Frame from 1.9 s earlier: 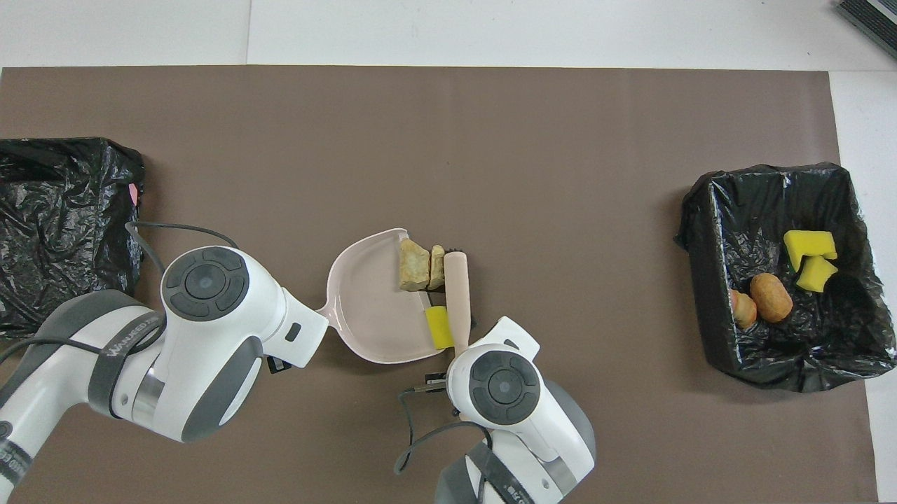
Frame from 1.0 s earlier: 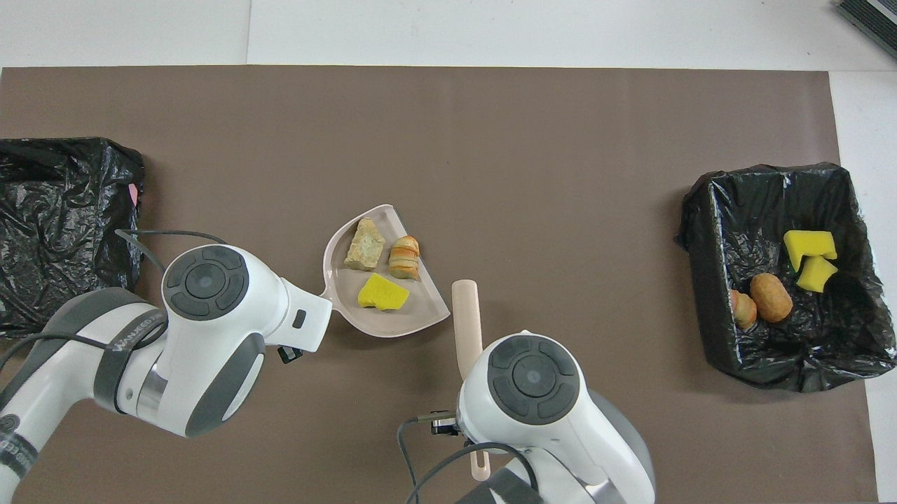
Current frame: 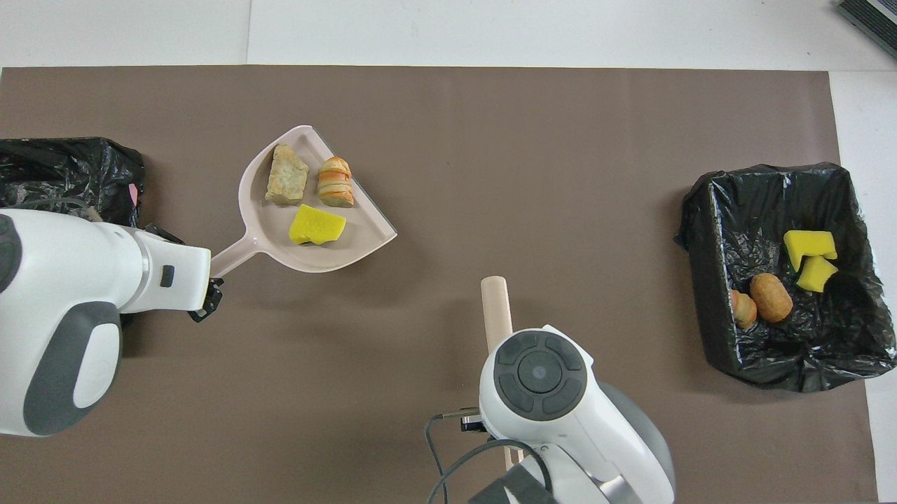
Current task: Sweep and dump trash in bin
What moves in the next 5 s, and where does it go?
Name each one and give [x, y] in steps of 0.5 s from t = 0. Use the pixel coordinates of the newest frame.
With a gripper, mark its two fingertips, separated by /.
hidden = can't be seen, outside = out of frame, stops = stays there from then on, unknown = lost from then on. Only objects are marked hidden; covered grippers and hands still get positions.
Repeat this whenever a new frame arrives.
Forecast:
pale pink dustpan: [297, 213] [184, 198] [35, 206] [0, 224] [7, 283] [10, 293] [7, 309] [15, 268] [60, 193] [196, 167] [353, 180]
beige hand brush: [503, 374] [498, 402] [499, 403] [498, 405] [491, 409] [442, 414] [417, 414] stops
pale bread wedge: [286, 175] [175, 160] [10, 175] hidden hidden [70, 207] [69, 208] [69, 209] [69, 209] hidden [69, 209]
striped croissant piece: [335, 182] [233, 168] [72, 174] [1, 185] [3, 241] [50, 241] [70, 240] [69, 239] [69, 239] hidden [69, 239]
yellow sponge piece: [317, 225] [208, 216] [46, 227] [1, 231] hidden [31, 280] [32, 292] [32, 302] [32, 302] hidden [32, 302]
robot's left gripper: [213, 281]/[201, 264] [75, 277]/[62, 258] outside outside outside outside outside outside outside [112, 265]/[86, 253] [339, 259]/[318, 254]
robot's right gripper: [520, 421]/[503, 423] [520, 452]/[502, 454] [521, 453]/[503, 456] [519, 455]/[502, 458] [511, 457]/[494, 461] [442, 469]/[426, 470] [430, 462]/[406, 462] [485, 429]/[423, 435] [592, 332]/[529, 350] [714, 260]/[656, 289] [809, 234]/[742, 258]

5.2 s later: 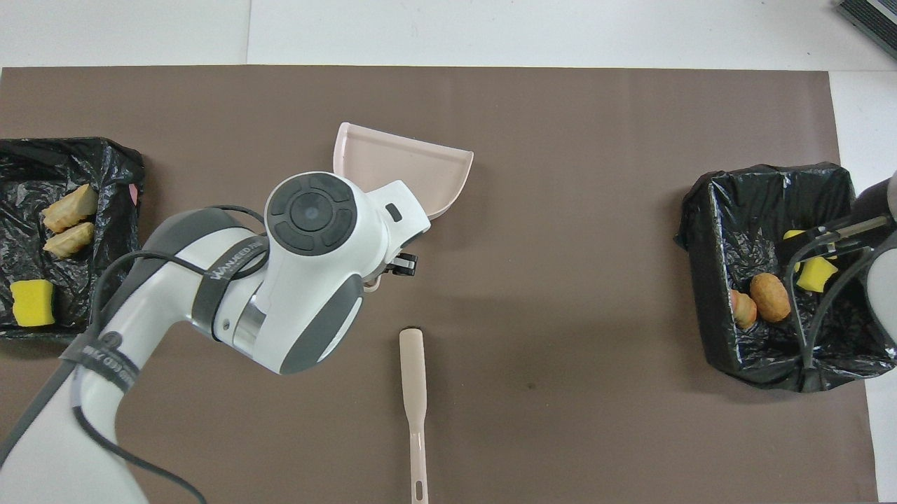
pale pink dustpan: [398, 186] [409, 197] [421, 211] stops
robot's left gripper: [382, 263]/[363, 259] [406, 267]/[387, 265] [414, 281]/[396, 279] [411, 279]/[358, 276] [315, 261]/[252, 263] [225, 270]/[161, 259] [127, 266]/[54, 258] [42, 272]/outside [41, 279]/outside [57, 279]/outside [60, 278]/outside
robot's right gripper: [852, 235]/[782, 254] [875, 233]/[799, 231] outside/[823, 230] stops

